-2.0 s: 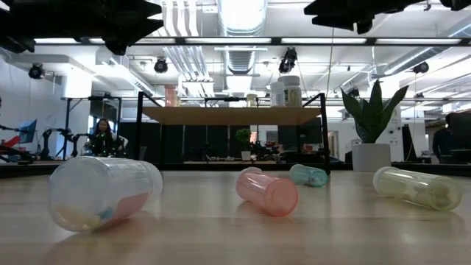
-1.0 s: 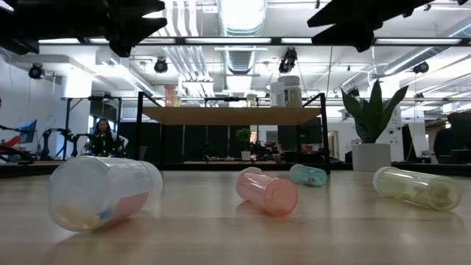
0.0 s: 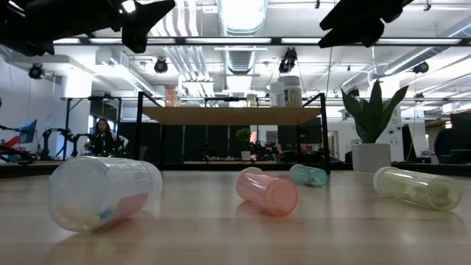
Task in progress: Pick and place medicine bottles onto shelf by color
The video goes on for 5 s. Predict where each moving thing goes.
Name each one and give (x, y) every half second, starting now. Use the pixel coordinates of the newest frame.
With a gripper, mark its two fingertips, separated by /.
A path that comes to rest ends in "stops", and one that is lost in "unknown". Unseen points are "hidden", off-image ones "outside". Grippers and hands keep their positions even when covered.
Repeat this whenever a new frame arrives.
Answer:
teal pill bottle: (308, 175) (308, 175) (308, 175) (308, 175) (308, 175) (308, 175) (314, 175) (319, 175) (320, 175) (321, 174) (289, 143)
robot's left gripper: (172, 1)/outside outside outside outside outside outside outside (165, 11)/outside stops
robot's right gripper: (319, 28)/(318, 45) (332, 39)/(332, 58) (401, 129)/(397, 137) (336, 132)/(349, 141) (295, 136)/(313, 145) (288, 169)/(309, 168) (293, 179)/(317, 177) (298, 183)/(318, 182) (300, 183)/(317, 183) (299, 180)/(311, 180) (270, 148)/(282, 150)

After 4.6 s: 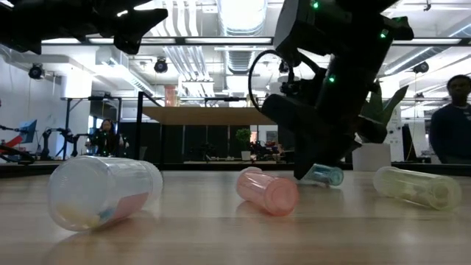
teal pill bottle: (321, 174) (281, 136) (241, 98) (208, 62) (207, 54) (210, 63) (201, 48) (191, 33) (187, 26) stops
robot's left gripper: (165, 10)/outside (165, 9)/outside (161, 2)/outside outside outside outside (169, 31)/(170, 22) (181, 42)/(182, 30) (191, 36)/(191, 23) (192, 34)/(192, 29) (192, 34)/(192, 29)
robot's right gripper: (297, 178)/(309, 179) (263, 136)/(274, 137) (234, 86)/(245, 87) (195, 57)/(205, 62) (198, 45)/(207, 49) (203, 52)/(210, 55) (199, 41)/(205, 45) (185, 21)/(190, 28) (178, 10)/(183, 18) (178, 10)/(183, 18) (181, 19)/(185, 27)

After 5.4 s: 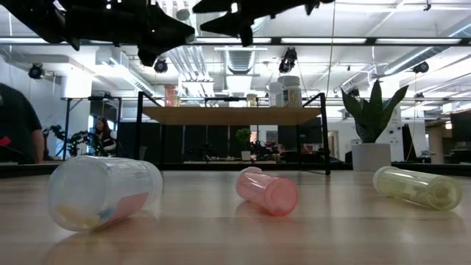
teal pill bottle: (187, 26) (202, 49) hidden hidden hidden hidden hidden (223, 101) stops
pink pill bottle: (170, 96) (170, 96) (170, 96) (170, 96) (103, 137) hidden hidden hidden hidden hidden hidden
robot's left gripper: (192, 36)/(192, 31) (205, 59)/(209, 57) (213, 73)/(219, 72) (218, 89)/(224, 89) (217, 98)/(223, 98) (214, 110)/(220, 110) (215, 113)/(222, 112) (217, 113)/(231, 112) (217, 113)/(232, 113) (213, 97)/(227, 101) (163, 51)/(172, 53)
robot's right gripper: (195, 10)/(201, 26) outside outside outside outside outside outside outside outside outside outside

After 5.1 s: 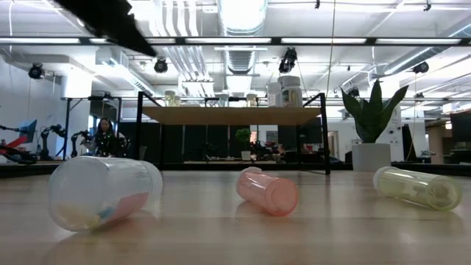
robot's left gripper: (149, 52)/(155, 54) (79, 93)/(79, 97) (81, 111)/(80, 118) (109, 97)/(109, 95) (141, 46)/(134, 31) outside outside outside outside outside outside
robot's right gripper: outside outside outside outside/(265, 15) (347, 100)/(359, 111) (358, 127)/(376, 138) (346, 111)/(373, 128) (343, 107)/(374, 125) (340, 107)/(370, 125) (352, 140)/(399, 157) (377, 183)/(433, 193)

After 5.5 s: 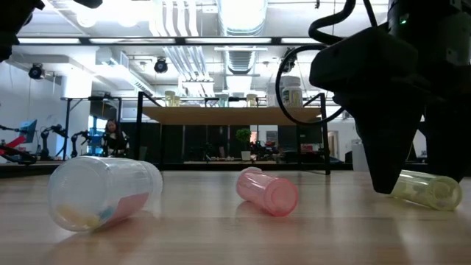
yellow pill bottle: (417, 188) (412, 189) (407, 189) (402, 189) (404, 189) (402, 181) (349, 143) (294, 102) (235, 55) (211, 46) (223, 63)
robot's right gripper: (381, 195)/(436, 202) (387, 196)/(422, 200) (393, 196)/(417, 199) (369, 169)/(389, 174) (374, 179)/(395, 184) (389, 199)/(406, 201) (347, 170)/(359, 173) (265, 80)/(275, 86) (199, 2)/(207, 8) (204, 40)/(211, 43) (218, 59)/(224, 61)

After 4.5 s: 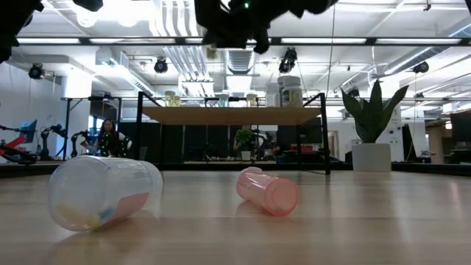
yellow pill bottle: (211, 46) (223, 63) (219, 82) (217, 90) (218, 96) stops
robot's right gripper: (204, 40)/(211, 43) (218, 59)/(224, 61) (217, 76)/(224, 78) (213, 85)/(219, 86) (213, 95)/(224, 96) (207, 90)/(223, 92) (206, 85)/(227, 87) (201, 64)/(225, 69) (206, 19)/(232, 46) (229, 103)/(265, 135) (230, 150)/(274, 162)

